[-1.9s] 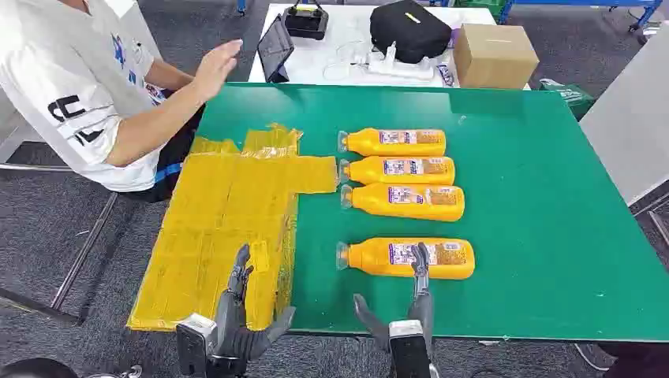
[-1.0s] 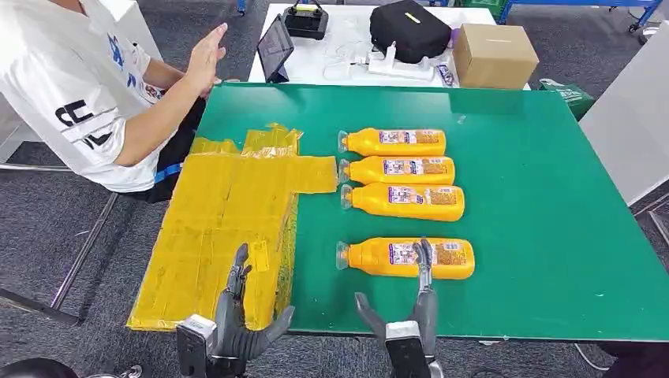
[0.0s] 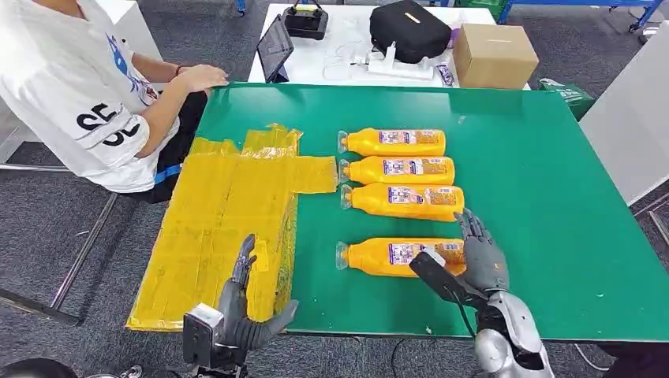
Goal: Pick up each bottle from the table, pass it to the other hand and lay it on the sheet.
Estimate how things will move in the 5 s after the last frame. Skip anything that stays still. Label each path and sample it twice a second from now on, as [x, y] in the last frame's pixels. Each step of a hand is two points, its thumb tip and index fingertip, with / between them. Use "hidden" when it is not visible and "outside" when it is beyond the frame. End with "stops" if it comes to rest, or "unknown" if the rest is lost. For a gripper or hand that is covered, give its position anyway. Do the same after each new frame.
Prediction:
orange detergent bottle: [407, 258] [404, 247] [396, 236] [387, 226] [386, 230] [390, 232] [394, 233] [392, 209] [387, 180] [398, 182] [322, 237]
orange detergent bottle: [403, 202] [403, 202] [399, 199] [378, 188] stops
orange detergent bottle: [398, 170] [398, 170] [398, 168] [395, 159] stops
left robot hand: [296, 302]/[252, 235] [299, 300]/[258, 234] [304, 297]/[265, 232] [309, 297]/[273, 231] [312, 295]/[278, 231] [315, 297]/[282, 232] [317, 298]/[286, 231] [313, 295]/[279, 230] [307, 292]/[269, 230] [301, 285]/[265, 222] [303, 278]/[277, 204]
right robot hand: [431, 261]/[459, 212] [433, 253]/[453, 208] [426, 246]/[435, 199] [404, 244]/[404, 186] [398, 247]/[393, 189] [413, 256]/[401, 203] [425, 264]/[412, 213] [412, 247]/[418, 195] [392, 224]/[423, 170] [389, 227]/[441, 174] [328, 284]/[360, 230]
person's right hand: [214, 75]/[229, 76] [218, 76]/[231, 78] [222, 77]/[235, 82] [229, 77]/[242, 86] [227, 78]/[240, 88] [224, 78]/[238, 88] [219, 74]/[231, 81] [214, 73]/[227, 79] [209, 73]/[222, 79] [211, 77]/[225, 84] [251, 112]/[266, 120]
person's left hand: [216, 73]/[226, 81] [216, 74]/[226, 84] [217, 76]/[226, 87] [217, 77]/[221, 90] [216, 77]/[219, 91] [216, 77]/[219, 91] [215, 76]/[217, 90] [215, 76]/[222, 85] [217, 76]/[228, 80] [214, 79]/[226, 81] [204, 91]/[213, 87]

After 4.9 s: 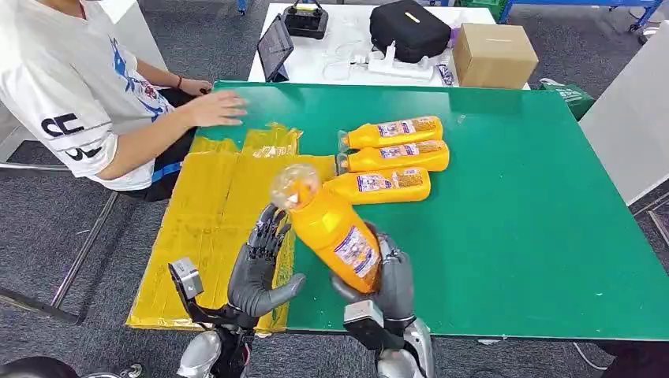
orange detergent bottle: [331, 231] [286, 260] [279, 266] [269, 268] [258, 269] [251, 271] [236, 233] [227, 196] [218, 184] [209, 207] [205, 222]
orange detergent bottle: [373, 187] [380, 189] [409, 214] [412, 240] [416, 265] stops
left robot hand: [302, 277]/[275, 205] [307, 281]/[284, 204] [308, 285]/[289, 208] [298, 285]/[279, 223] [289, 285]/[270, 239] [281, 285]/[260, 241] [272, 241]/[247, 206] [247, 213]/[225, 171] [233, 203]/[215, 160] [235, 221]/[220, 185] [237, 232]/[227, 197]
right robot hand: [334, 279]/[370, 226] [300, 306]/[322, 250] [298, 310]/[310, 251] [291, 311]/[305, 253] [284, 311]/[300, 255] [279, 312]/[292, 254] [305, 283]/[329, 212] [381, 222]/[403, 182] [422, 187]/[442, 165] [412, 191]/[429, 167] [401, 199]/[415, 171]
person's right hand: [232, 94]/[249, 101] [326, 186]/[333, 195] [350, 207]/[358, 217] [297, 144]/[315, 155] [245, 80]/[272, 92] [141, 61]/[155, 66] [140, 56]/[154, 62] stops
person's left hand: [204, 91]/[213, 87] [204, 94]/[213, 89] [205, 95]/[213, 89] [204, 94]/[213, 88] [204, 93]/[213, 88] [211, 80]/[225, 77] [213, 79]/[229, 77] [208, 84]/[220, 79] [205, 87]/[215, 80] stops

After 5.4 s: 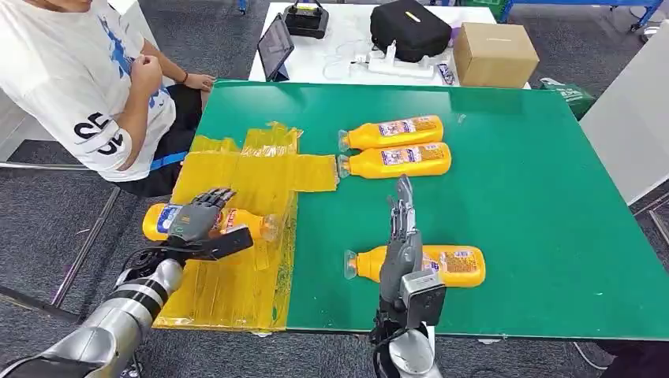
orange detergent bottle: [208, 224] [209, 227] [221, 144] [232, 111] [239, 136] stops
orange detergent bottle: [416, 265] [416, 265] [416, 265] [416, 265] [416, 265] [421, 265] [429, 264] [430, 264] [430, 266] [425, 259] [419, 251]
left robot hand: [238, 232]/[232, 191] [243, 230]/[240, 187] [221, 220]/[192, 178] [219, 221]/[171, 176] [241, 230]/[188, 180] [253, 229]/[202, 176] [262, 229]/[215, 174] [264, 230]/[218, 176] [268, 232]/[223, 177] [271, 234]/[227, 179] [275, 236]/[230, 182]
right robot hand: [392, 209]/[403, 176] [386, 216]/[397, 180] [375, 237]/[390, 194] [379, 257]/[393, 204] [399, 269]/[407, 209] [414, 274]/[413, 214] [430, 278]/[418, 216] [454, 285]/[436, 224] [459, 296]/[443, 238] [448, 290]/[434, 236] [435, 280]/[423, 229]
person's right hand: [142, 56]/[157, 62] [165, 121]/[176, 128] [187, 100]/[200, 107] [202, 101]/[214, 108] [201, 115]/[213, 121] [197, 100]/[208, 106] [180, 70]/[190, 78] [317, 112]/[326, 122] [377, 146]/[388, 162] [381, 152]/[391, 168] [378, 152]/[388, 168]

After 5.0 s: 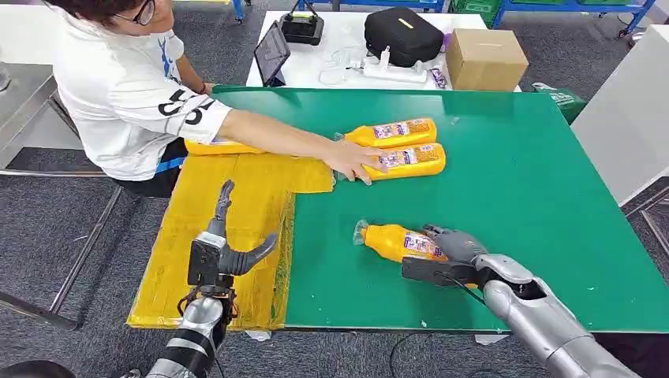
orange detergent bottle: [419, 251] [392, 247] [365, 243] [338, 239] [304, 245] [269, 254] [260, 262] [261, 262] [262, 256] [263, 226] [234, 188]
orange detergent bottle: [390, 163] [399, 198] [409, 234] [418, 269] stops
left robot hand: [275, 236]/[230, 182] [283, 254]/[249, 192] [292, 272]/[268, 202] [300, 290]/[287, 212] [304, 287]/[274, 229] [297, 286]/[294, 212] [284, 284]/[284, 218] [292, 284]/[284, 231] [294, 276]/[283, 226] [293, 241]/[274, 196] [266, 200]/[236, 157]
right robot hand: [435, 280]/[423, 229] [402, 278]/[403, 227] [369, 276]/[383, 225] [337, 274]/[363, 223] [313, 281]/[332, 228] [286, 301]/[298, 232] [278, 301]/[283, 237] [280, 302]/[284, 237] [277, 298]/[285, 231] [279, 282]/[306, 208] [324, 259]/[347, 184]
person's right hand: [378, 152]/[388, 168] [325, 123]/[334, 138] [272, 93]/[280, 108] [218, 64]/[226, 77] [149, 69]/[164, 78] [180, 108]/[194, 121] [193, 117]/[195, 130] [196, 114]/[195, 130] [195, 118]/[196, 131] stops
person's left hand: [207, 92]/[217, 86] outside outside outside [213, 85]/[230, 78] [210, 86]/[223, 78] stops

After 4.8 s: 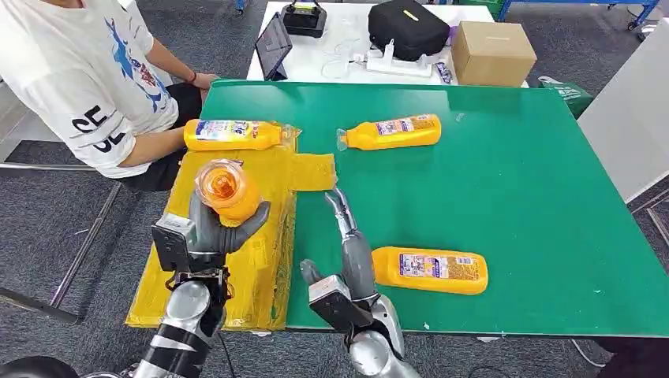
orange detergent bottle: [230, 194] [240, 178] [241, 195] [231, 206] [223, 216] [227, 218] [228, 221] [229, 217] [235, 173] [236, 159] [236, 159]
left robot hand: [267, 204]/[236, 162] [264, 194]/[236, 150] [254, 213]/[264, 181] [252, 219]/[256, 189] [252, 224]/[251, 195] [251, 221]/[252, 187] [224, 206]/[227, 174] [188, 204]/[135, 170] [189, 214]/[117, 176] [202, 220]/[135, 179] [213, 222]/[150, 179]
right robot hand: [305, 264]/[331, 191] [351, 252]/[371, 173] [388, 258]/[423, 156] [348, 253]/[402, 162] [315, 248]/[383, 168] [309, 248]/[371, 171] [313, 256]/[361, 182] [355, 277]/[379, 215] [397, 288]/[406, 240] [413, 285]/[426, 241] [426, 283]/[439, 236]
person's right hand: [194, 122]/[197, 134] [194, 122]/[197, 134] [194, 122]/[197, 134] [194, 123]/[197, 134] [195, 123]/[197, 134] [196, 124]/[198, 136] [195, 132]/[198, 144] [195, 173]/[200, 184] [189, 147]/[201, 163] [156, 128]/[161, 141] [141, 126]/[141, 136]

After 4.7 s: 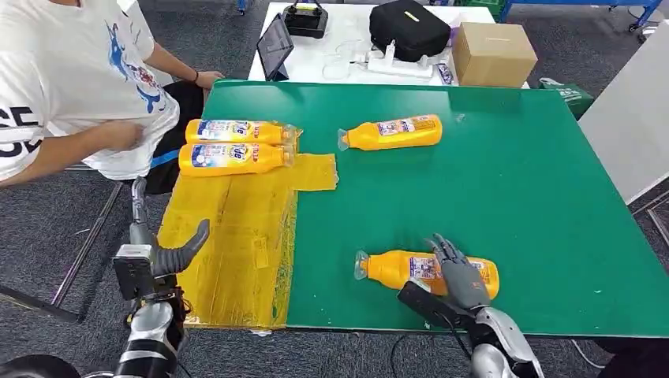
orange detergent bottle: [236, 159] [236, 159] [238, 159] [239, 160] [238, 159] [236, 159] [236, 159] [238, 162] [229, 183] [225, 189] [228, 176]
orange detergent bottle: [429, 274] [432, 268] [432, 259] [431, 242] [434, 214] [436, 186] [439, 181] [374, 208] [307, 232] [286, 238] [275, 242]
orange detergent bottle: [392, 134] [392, 134] [393, 135] [394, 136] [393, 135] [392, 134] [392, 134] [406, 150] [417, 225] [417, 268] [416, 268]
left robot hand: [206, 221]/[140, 179] [217, 223]/[156, 179] [226, 224]/[169, 179] [233, 225]/[179, 180] [241, 227]/[188, 182] [248, 228]/[197, 183] [274, 238]/[240, 182] [300, 265]/[273, 203] [313, 279]/[298, 207] [309, 274]/[300, 198] [297, 268]/[287, 195]
right robot hand: [416, 283]/[433, 239] [432, 282]/[442, 233] [438, 278]/[449, 232] [437, 266]/[456, 225] [438, 244]/[468, 202] [439, 223]/[480, 180] [439, 221]/[486, 175] [381, 247]/[416, 199] [325, 269]/[344, 216] [305, 275]/[319, 219] [292, 278]/[306, 224]
person's right hand: [141, 126]/[141, 137] [141, 126]/[141, 136] [148, 129]/[149, 140] [156, 134]/[159, 144] [158, 134]/[161, 145] [160, 135]/[163, 145] [235, 84]/[247, 102] [344, 119]/[349, 142] [360, 208]/[360, 228] [306, 218]/[309, 236] [250, 180]/[255, 200]

